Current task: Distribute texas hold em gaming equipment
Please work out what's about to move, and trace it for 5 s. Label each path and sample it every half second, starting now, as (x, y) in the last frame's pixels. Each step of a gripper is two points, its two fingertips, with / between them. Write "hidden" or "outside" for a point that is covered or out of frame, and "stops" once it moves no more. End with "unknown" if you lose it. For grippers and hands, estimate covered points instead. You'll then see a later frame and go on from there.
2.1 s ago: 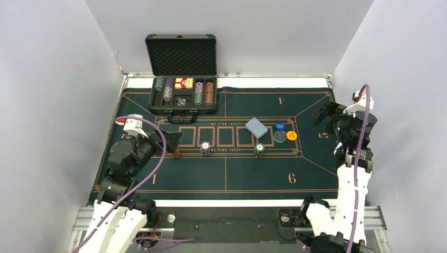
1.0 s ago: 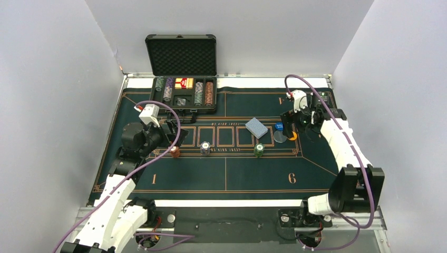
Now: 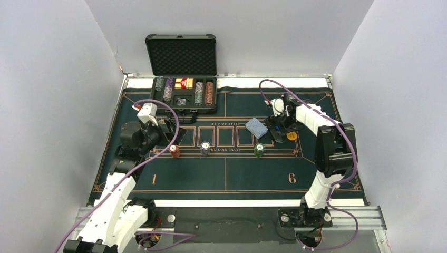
clear round dealer button: (280, 136) (280, 136) (280, 136) (280, 136) (280, 137) (280, 139) (286, 135) (305, 124) stops
right gripper: (273, 138)/(288, 133) (274, 140)/(288, 133) (273, 139)/(288, 133) (274, 139)/(287, 133) (275, 140)/(285, 134) (276, 140)/(285, 135) (281, 135)/(290, 131) (300, 124)/(310, 121) (297, 126)/(309, 122) (288, 134)/(302, 127) (281, 133)/(295, 125)

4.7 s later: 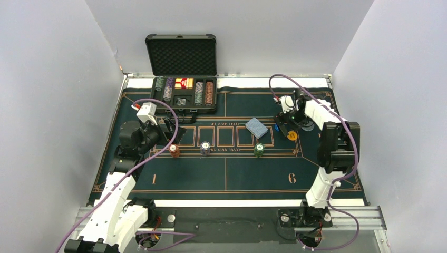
blue small blind button: (280, 127) (280, 127) (280, 127) (280, 127) (281, 131) (283, 136) hidden hidden (235, 169) stops
right gripper: (284, 135)/(299, 128) (279, 131)/(293, 124) (277, 129)/(289, 122) (275, 130)/(289, 123) (277, 133)/(289, 127) (280, 137)/(289, 132) (273, 155)/(282, 151) (261, 170)/(271, 168) (240, 172)/(251, 171) (235, 164)/(250, 167) (265, 145)/(281, 145)

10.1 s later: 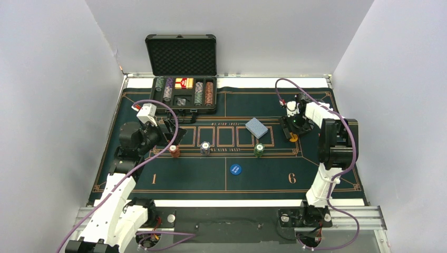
orange big blind button: (293, 137) (292, 137) (292, 138) hidden hidden hidden hidden (196, 166) stops
left gripper: (176, 145)/(186, 130) (176, 145)/(186, 130) (176, 145)/(186, 130) (174, 142)/(185, 125) (169, 137)/(181, 116) (164, 132)/(176, 107) (155, 139)/(167, 110) (153, 145)/(165, 114) (152, 149)/(165, 117) (157, 149)/(176, 120) (172, 146)/(192, 129)
right gripper: (288, 138)/(302, 133) (288, 138)/(300, 133) (288, 137)/(298, 134) (278, 136)/(287, 133) (259, 135)/(268, 132) (238, 135)/(246, 133) (197, 161)/(207, 160) (189, 169)/(200, 167) (186, 164)/(202, 167) (235, 148)/(249, 152) (270, 140)/(282, 145)

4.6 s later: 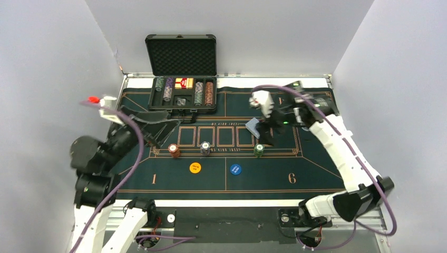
small stack of grey poker chips: (205, 147) (205, 147) (205, 147) (205, 147) (205, 147) (205, 147) (205, 147) (205, 141) (213, 161) (217, 166) (217, 166)
left gripper: (159, 147)/(180, 121) (176, 145)/(196, 133) (193, 143)/(212, 144) (195, 143)/(215, 147) (196, 144)/(216, 149) (199, 147)/(211, 150) (199, 147)/(210, 149) (200, 141)/(211, 144) (207, 160)/(219, 163) (211, 165)/(223, 168) (211, 165)/(224, 169)
right gripper: (261, 142)/(272, 145) (274, 139)/(285, 145) (287, 136)/(298, 146) (287, 137)/(299, 148) stops

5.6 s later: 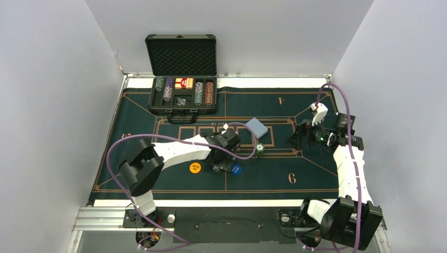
small stack of grey poker chips: hidden hidden (205, 149) (205, 149) (204, 148) (212, 148) (236, 158) (246, 167) (249, 170) stops
left gripper: (208, 164)/(230, 171) (204, 152)/(226, 158) (195, 145)/(215, 148) (196, 147)/(213, 150) (198, 147)/(210, 150) (207, 148)/(218, 151) (230, 157)/(241, 160) (240, 166)/(252, 169) (244, 167)/(257, 172) (243, 165)/(260, 171) (242, 163)/(263, 171)

